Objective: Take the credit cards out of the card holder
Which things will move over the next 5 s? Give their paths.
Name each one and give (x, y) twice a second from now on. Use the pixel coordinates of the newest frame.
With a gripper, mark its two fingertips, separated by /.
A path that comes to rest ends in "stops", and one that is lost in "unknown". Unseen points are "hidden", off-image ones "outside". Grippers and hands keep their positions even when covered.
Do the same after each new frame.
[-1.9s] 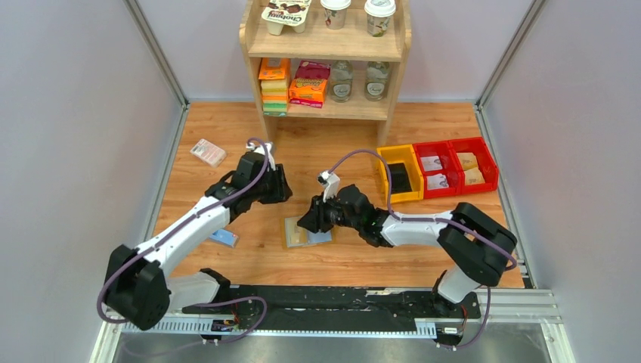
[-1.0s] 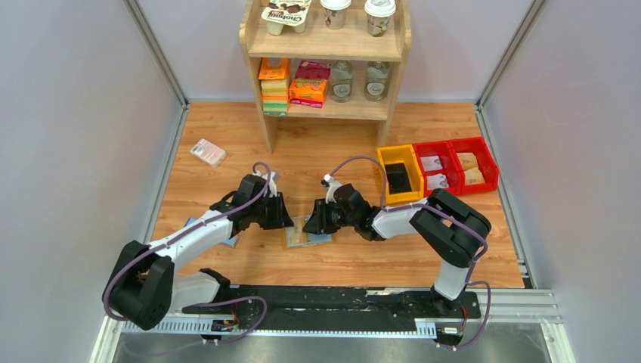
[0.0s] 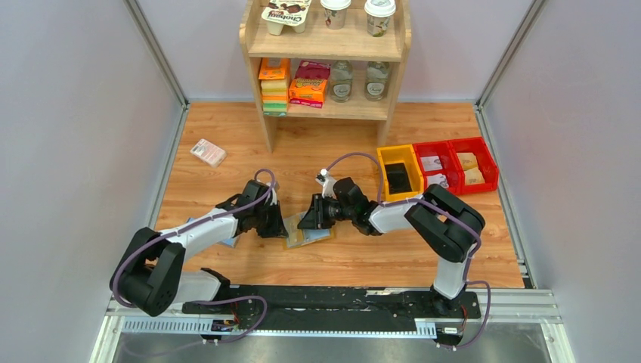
gold credit card: (295, 232) (296, 231) (296, 231) (300, 230) (303, 230) (304, 230) (308, 229) (311, 229) (312, 228) (314, 227) (322, 216)
robot's left gripper: (287, 235)/(288, 235) (288, 236)/(288, 236) (288, 236)/(288, 236) (290, 236)/(290, 236) (293, 235)/(293, 235) (293, 235)/(293, 235) (293, 235)/(293, 235) (295, 222)/(297, 222) (302, 230)/(302, 230) (305, 230)/(305, 230) (293, 229)/(295, 229)
robot's right gripper: (297, 226)/(299, 226) (292, 225)/(294, 225) (291, 226)/(293, 226) (299, 228)/(300, 228) (306, 229)/(307, 229) (309, 229)/(309, 229) (316, 229)/(316, 229) (316, 229)/(316, 229) (316, 229)/(316, 229) (313, 226)/(313, 226) (323, 214)/(323, 214)

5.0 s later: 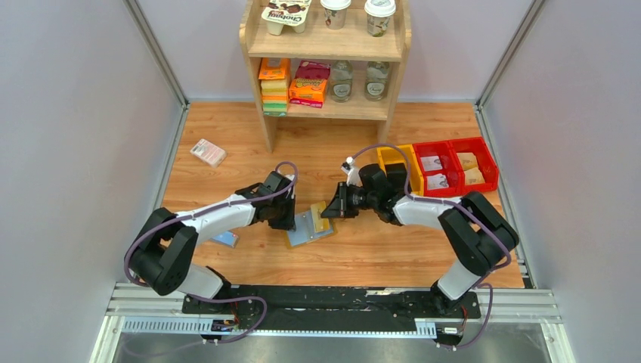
gold credit card: (319, 218) (366, 175) (456, 158) (485, 164) (478, 160) (472, 165) hidden (470, 166) stops
robot's left gripper: (294, 229)/(296, 229) (263, 196)/(281, 195) (211, 187)/(241, 183) (205, 192)/(237, 189) (204, 191)/(235, 188) (203, 191)/(235, 188) (204, 191)/(235, 188) (204, 191)/(236, 188) (204, 191)/(236, 188) (205, 191)/(236, 189) (214, 193)/(244, 191)
robot's right gripper: (322, 215)/(322, 215) (369, 175)/(369, 175) (464, 158)/(464, 158) (489, 161)/(489, 161) (481, 155)/(481, 155) (477, 154)/(478, 166) (446, 145)/(461, 164) (333, 192)/(359, 189) (287, 235)/(309, 220) (292, 242)/(309, 229) (299, 234)/(303, 232)

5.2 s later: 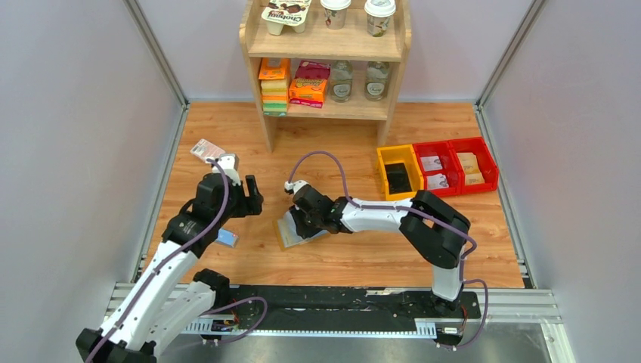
gold credit card: (290, 233) (289, 234) (287, 234) (287, 233) (292, 232) (307, 233) (307, 232) (307, 232) (305, 231) (302, 228) (301, 226)
robot's left gripper: (239, 200)/(263, 198) (274, 221)/(292, 216) (282, 217)/(299, 211) (285, 214)/(301, 208) (295, 213)/(302, 210) (301, 214)/(309, 210) (313, 202)/(321, 198) (313, 196)/(321, 192) (291, 199)/(298, 198) (290, 228)/(296, 227) (291, 225)/(296, 225)
robot's right gripper: (299, 233)/(302, 231) (298, 232)/(300, 231) (296, 232)/(298, 231) (296, 232)/(298, 231) (290, 233)/(304, 228) (301, 222)/(324, 214) (314, 215)/(337, 205) (313, 225)/(326, 217) (316, 222)/(324, 218) (309, 235)/(316, 233) (300, 220)/(305, 219)

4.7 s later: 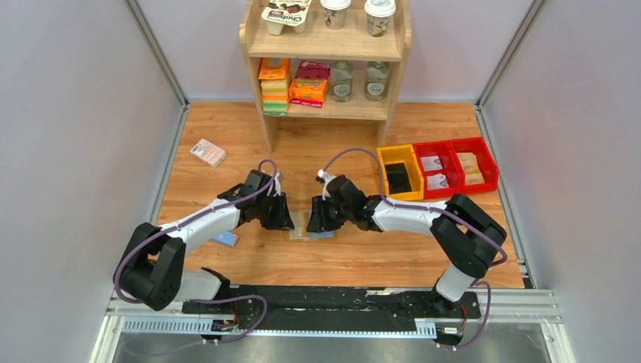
gold credit card: (301, 226) (301, 226) (301, 226) (302, 226) (303, 226) (306, 226) (309, 226) (308, 226) (308, 226) (314, 223) (338, 202)
robot's right gripper: (308, 230)/(314, 228) (306, 221)/(311, 221) (310, 221)/(315, 222) (307, 221)/(311, 222) (306, 222)/(308, 223) (313, 223)/(313, 223) (317, 222)/(317, 222) (312, 222)/(314, 223) (307, 222)/(309, 223) (316, 220)/(316, 220) (340, 201)/(340, 201)

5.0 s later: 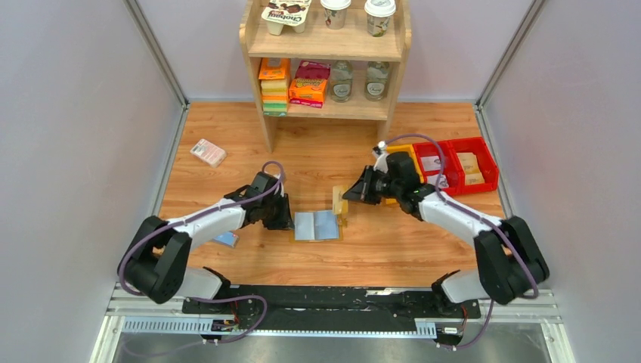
gold credit card: (340, 201) (429, 157) (480, 169) (478, 168) (470, 169) stops
robot's left gripper: (289, 228)/(295, 227) (247, 190)/(270, 187) (183, 194)/(213, 186) stops
robot's right gripper: (344, 196)/(344, 196) (433, 157)/(433, 157) (485, 166)/(485, 166) (484, 164)/(484, 164) (475, 157)/(477, 173) (407, 158)/(428, 173) (310, 212)/(335, 206) (294, 231)/(315, 223) (302, 232)/(310, 229) (299, 233)/(314, 225) (293, 231)/(313, 222)

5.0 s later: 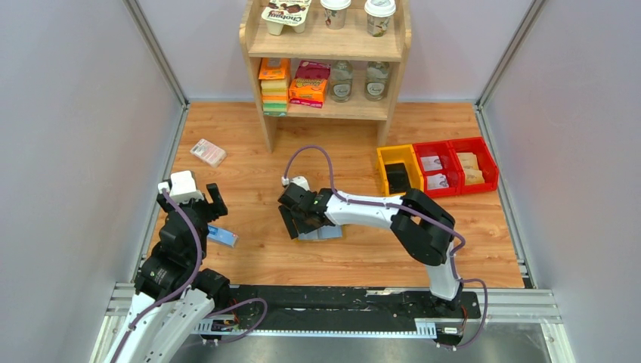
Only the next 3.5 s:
yellow card holder with clear sleeves: (319, 225) (319, 225) (325, 215) (339, 201) stops
robot's left gripper: (186, 194)/(217, 188) (186, 194)/(217, 188) (186, 194)/(217, 188) (182, 198)/(213, 191) (147, 214)/(179, 200) (129, 229)/(161, 211) stops
robot's right gripper: (295, 233)/(315, 224) (305, 228)/(316, 224) (314, 215)/(325, 210) (346, 162)/(376, 159) (457, 175)/(491, 189) (489, 198)/(522, 218) (491, 201)/(522, 224) (494, 203)/(524, 227)

